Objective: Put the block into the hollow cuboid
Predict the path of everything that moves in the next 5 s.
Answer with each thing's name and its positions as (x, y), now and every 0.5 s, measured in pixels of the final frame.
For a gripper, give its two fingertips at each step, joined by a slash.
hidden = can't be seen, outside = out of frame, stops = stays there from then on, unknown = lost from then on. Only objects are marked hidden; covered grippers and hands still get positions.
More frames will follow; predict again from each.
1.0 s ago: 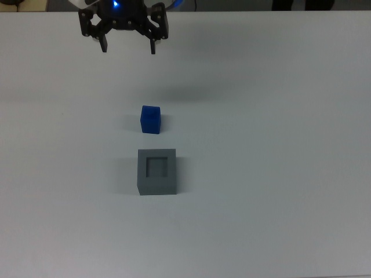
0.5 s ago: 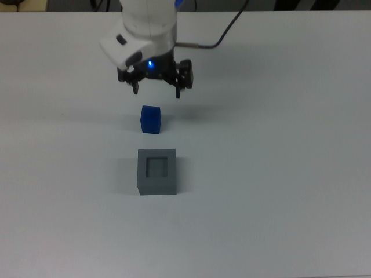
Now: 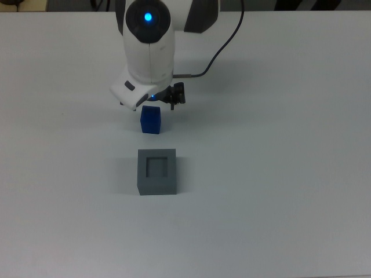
blue block: (151, 119) (151, 120) (151, 124) (150, 143) (157, 161) (155, 160) (150, 159) (151, 164) stops
gripper: (138, 107)/(172, 107) (142, 117)/(165, 117) (142, 119)/(162, 119) (139, 138)/(161, 135) (146, 157)/(167, 154) (147, 154)/(168, 153) (138, 152)/(160, 151) (132, 137)/(170, 134) (119, 44)/(162, 41) (109, 40)/(153, 42) (110, 40)/(153, 42)

